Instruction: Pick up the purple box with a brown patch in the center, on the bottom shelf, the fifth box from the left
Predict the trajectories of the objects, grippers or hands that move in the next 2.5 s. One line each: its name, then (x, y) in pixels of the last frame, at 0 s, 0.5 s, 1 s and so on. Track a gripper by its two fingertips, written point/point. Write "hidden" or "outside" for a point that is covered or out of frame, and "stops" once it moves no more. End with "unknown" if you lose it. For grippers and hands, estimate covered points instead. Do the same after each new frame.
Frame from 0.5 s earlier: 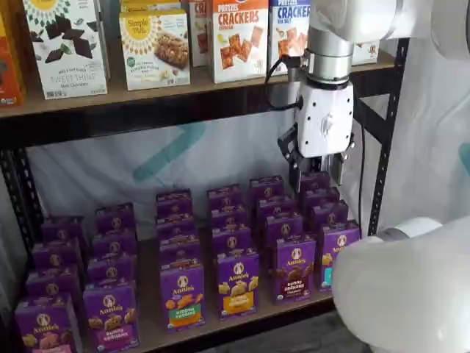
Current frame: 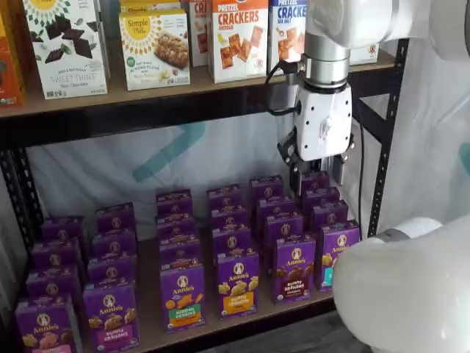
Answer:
white robot gripper with black fingers: (297, 196)/(339, 185) (294, 214)/(334, 205) (291, 233)/(329, 225) (287, 254)/(322, 247) (283, 268)/(317, 262) (281, 269)/(314, 263)

